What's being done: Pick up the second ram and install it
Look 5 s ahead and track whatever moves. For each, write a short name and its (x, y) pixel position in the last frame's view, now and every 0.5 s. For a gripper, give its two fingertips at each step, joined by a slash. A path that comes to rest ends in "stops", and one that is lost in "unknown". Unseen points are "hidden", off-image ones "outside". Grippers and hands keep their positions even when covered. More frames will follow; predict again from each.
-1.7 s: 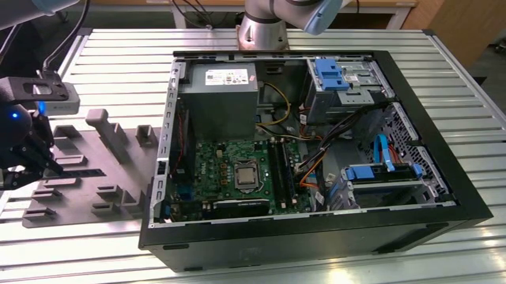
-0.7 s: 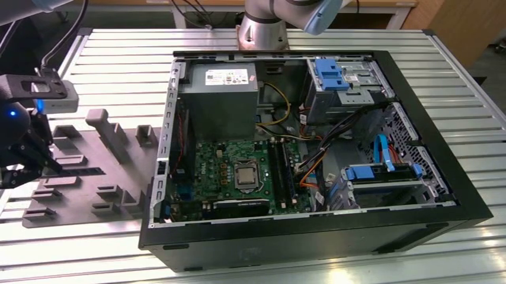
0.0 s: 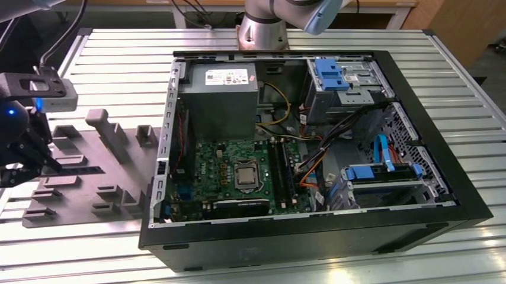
dark RAM stick: (62, 172) (61, 171) (61, 170) (60, 169) (60, 168) (59, 167) (58, 166) (58, 165) stops
gripper: (52, 174)/(52, 175) (52, 173)/(51, 174) (51, 172)/(51, 173) (51, 171)/(50, 171) (50, 170)/(50, 170) (50, 169)/(49, 169) (49, 168)/(49, 168) (48, 166)/(48, 167) (48, 165)/(48, 166) stops

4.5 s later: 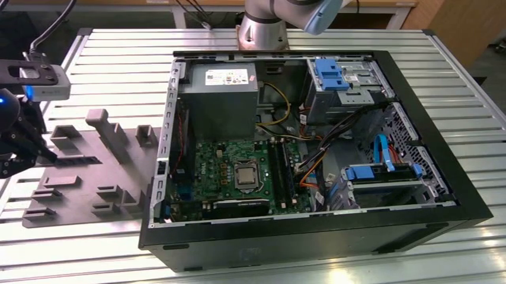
dark RAM stick: (57, 163) (56, 162) (56, 160) (55, 159) (54, 158) (54, 157) (53, 156) stops
gripper: (47, 164)/(47, 165) (46, 162)/(46, 163) (46, 161)/(46, 162) (45, 160)/(45, 161) (45, 159)/(44, 160) (44, 158)/(44, 159) (44, 158)/(43, 159) stops

